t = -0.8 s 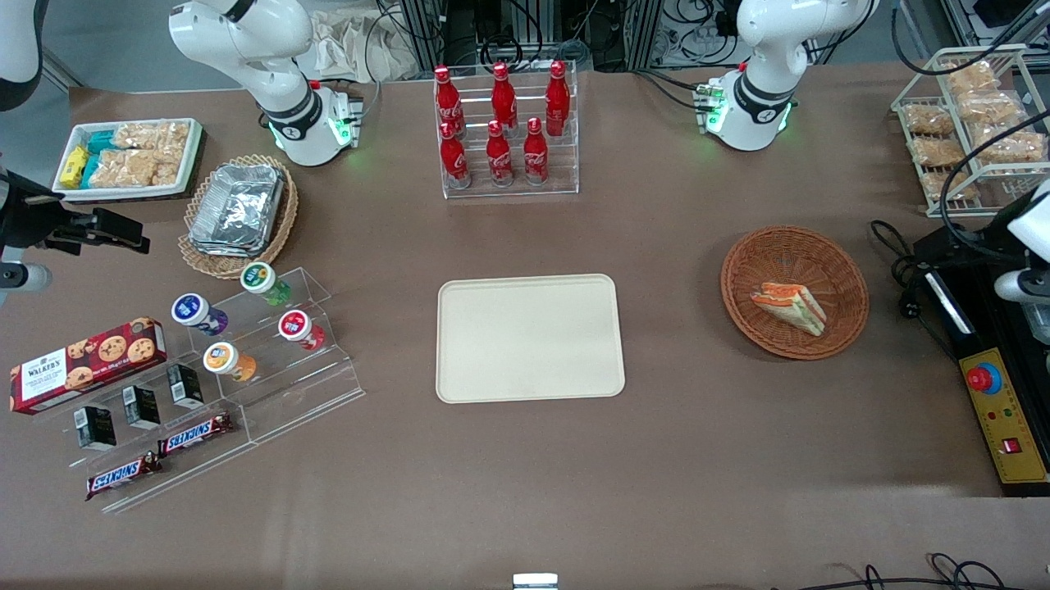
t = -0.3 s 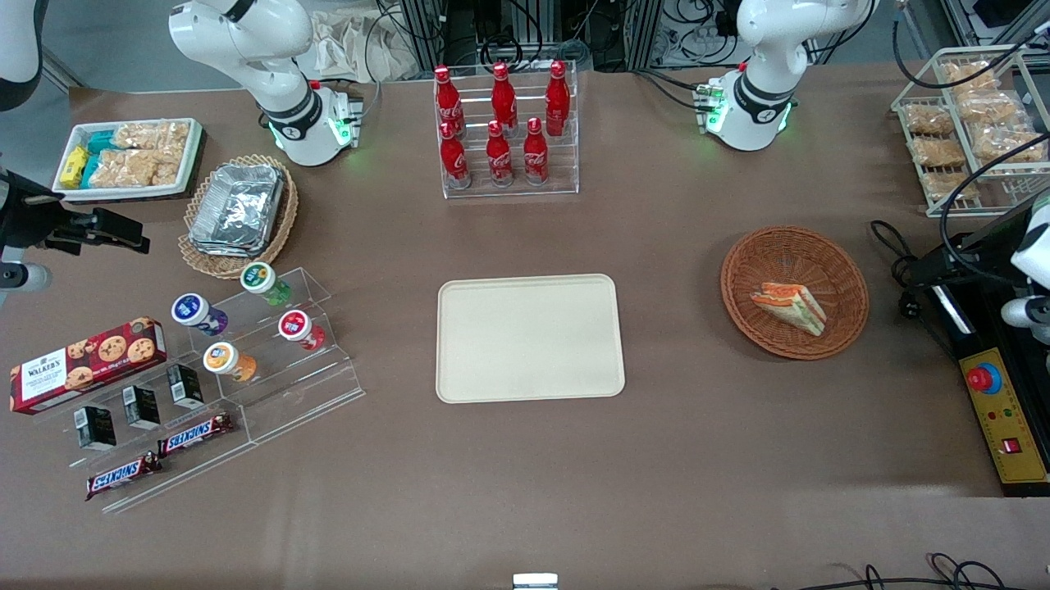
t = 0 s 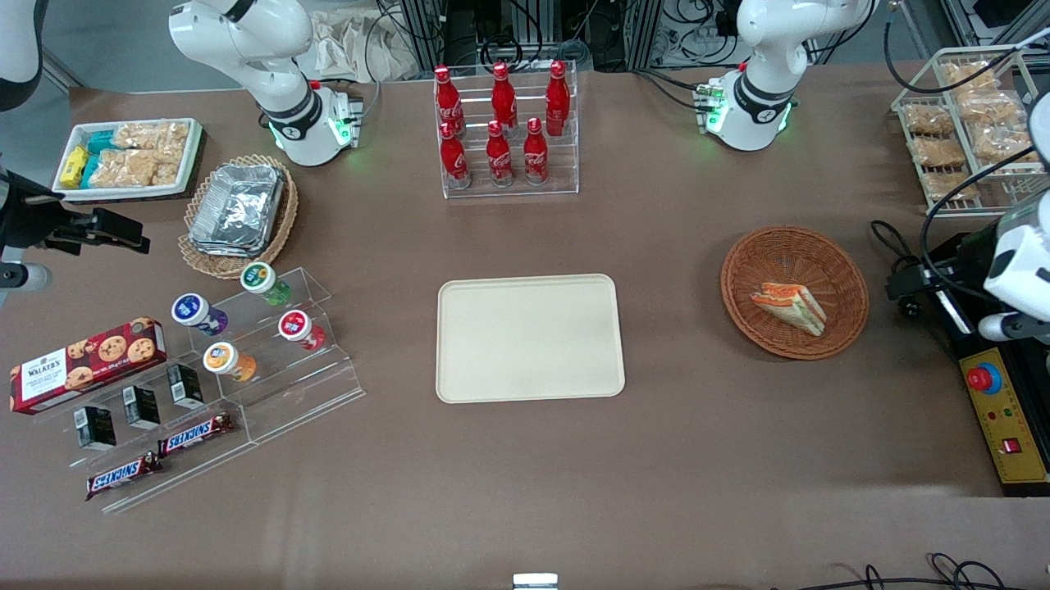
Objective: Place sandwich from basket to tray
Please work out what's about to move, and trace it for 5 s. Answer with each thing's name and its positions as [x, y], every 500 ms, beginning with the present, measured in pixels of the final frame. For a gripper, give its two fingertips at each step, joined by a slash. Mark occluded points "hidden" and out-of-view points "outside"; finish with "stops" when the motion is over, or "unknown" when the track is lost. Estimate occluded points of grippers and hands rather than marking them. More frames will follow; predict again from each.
gripper: [889, 295]/[949, 285] [845, 305]/[886, 278] [811, 320]/[829, 280] [804, 335]/[811, 292] [795, 330]/[803, 289] [813, 332]/[822, 288] [830, 312]/[847, 268] [803, 319]/[813, 276] [797, 317]/[807, 274] [792, 316]/[802, 276] [793, 310]/[798, 293]

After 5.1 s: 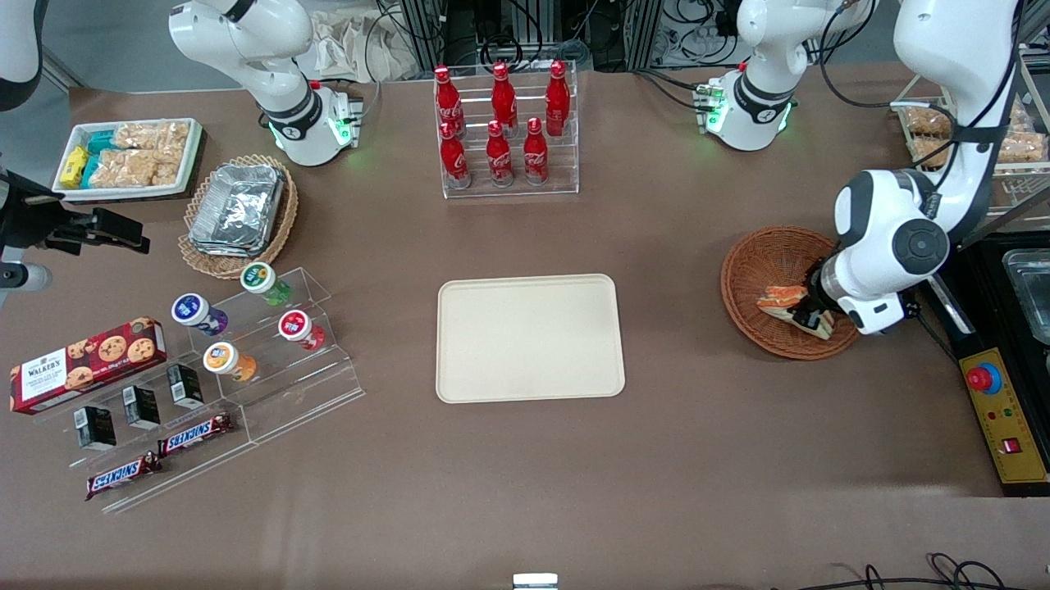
triangular sandwich: [797, 310] [838, 311] [800, 303] [682, 316] [629, 330] [609, 339] [603, 341] stops
gripper: [795, 311]/[800, 295] [835, 305]/[842, 297] [819, 291]/[830, 285] [680, 295]/[691, 292] [617, 308]/[627, 306] [602, 323]/[611, 322] [592, 325]/[604, 323] [581, 330]/[623, 323] [649, 341]/[696, 320] [749, 334]/[800, 313] [846, 281]/[904, 275]

